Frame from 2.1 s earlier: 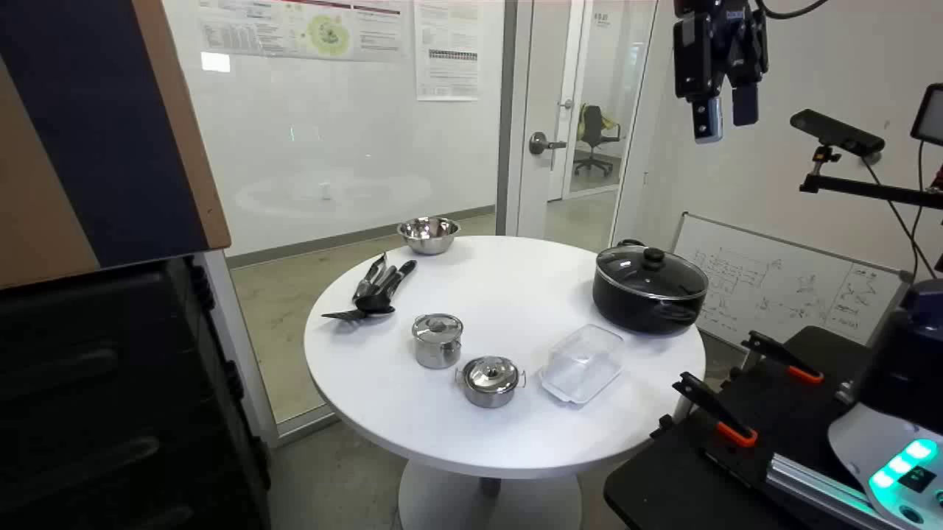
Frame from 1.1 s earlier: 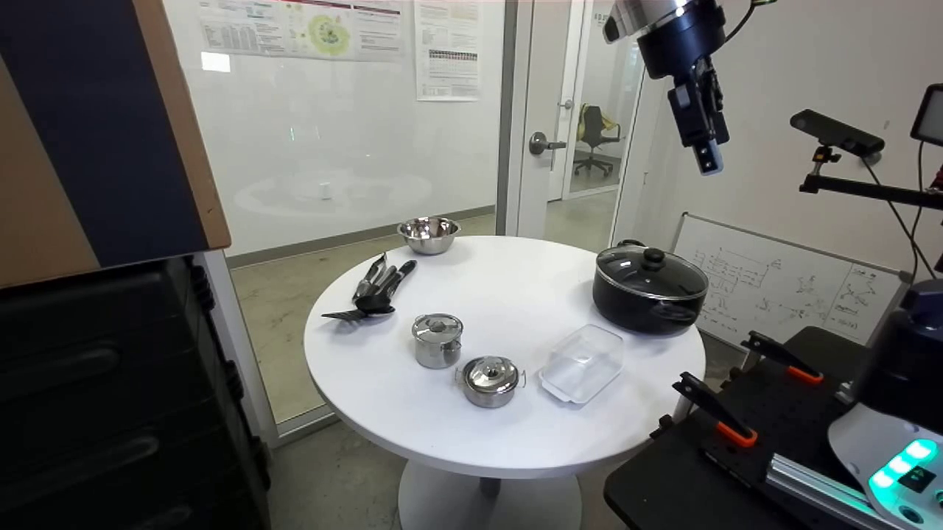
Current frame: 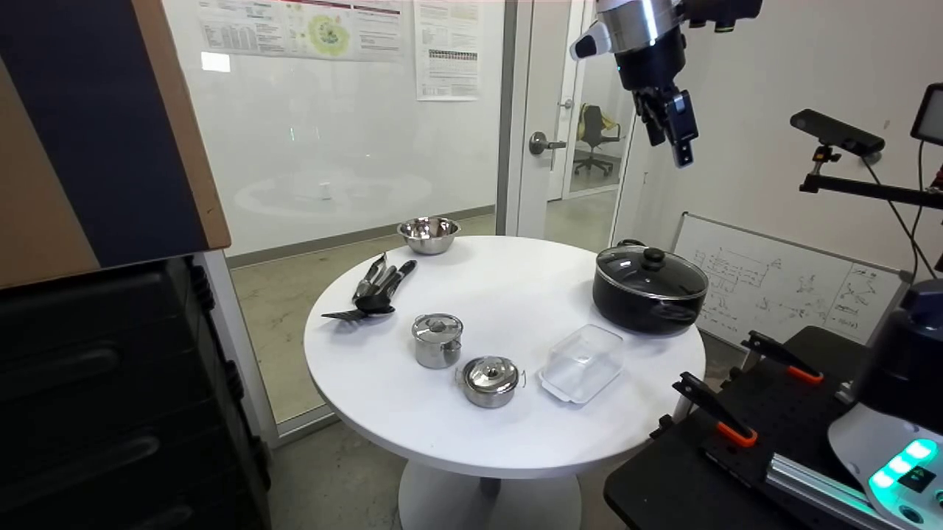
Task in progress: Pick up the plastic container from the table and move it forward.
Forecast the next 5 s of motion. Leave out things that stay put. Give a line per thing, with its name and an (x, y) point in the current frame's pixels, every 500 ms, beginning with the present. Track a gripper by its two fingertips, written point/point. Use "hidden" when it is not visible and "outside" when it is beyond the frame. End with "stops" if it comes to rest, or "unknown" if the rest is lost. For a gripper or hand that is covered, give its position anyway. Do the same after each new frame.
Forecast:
gripper: (656, 142)/(681, 163) (618, 185)/(652, 203) (603, 194)/(638, 211) (593, 236)/(640, 247) (619, 290)/(677, 290) (614, 291)/(671, 291) (588, 295)/(641, 305) (577, 312)/(625, 329) (577, 315)/(621, 335) (575, 328)/(618, 348) (570, 333)/(612, 354)

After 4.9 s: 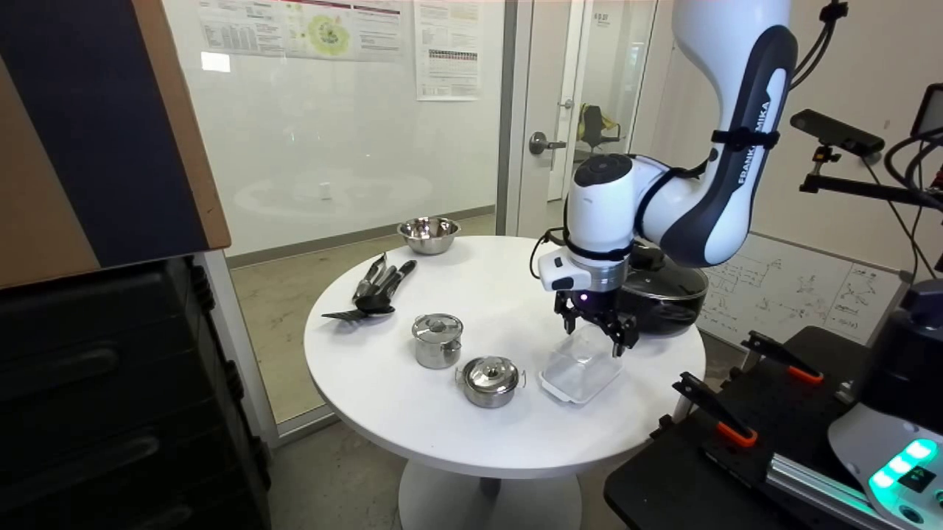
clear plastic container: (584, 361) (584, 361) (584, 361) (589, 367) (594, 365) (584, 332) (570, 296) (559, 279) (552, 292) (546, 303) (544, 309)
gripper: (570, 333)/(613, 354) (568, 335)/(610, 357) (569, 337)/(607, 358) (572, 343)/(611, 363) (582, 344)/(623, 364) (574, 309)/(612, 332) (566, 272)/(595, 294) (557, 256)/(578, 275) (545, 274)/(565, 292) (536, 280)/(554, 299) (544, 291)/(558, 311)

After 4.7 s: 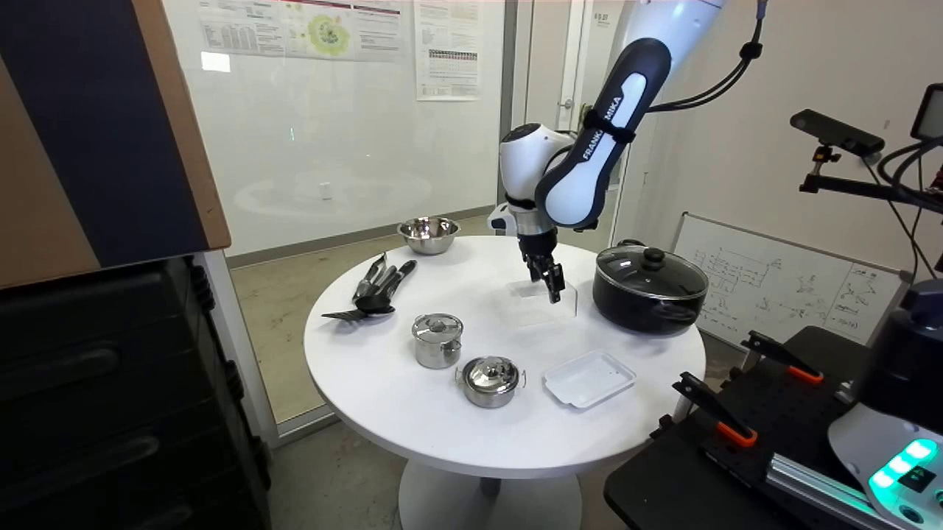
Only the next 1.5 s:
gripper: (536, 282)/(554, 301) (546, 295)/(558, 315) (537, 291)/(548, 314) (514, 269)/(534, 294)

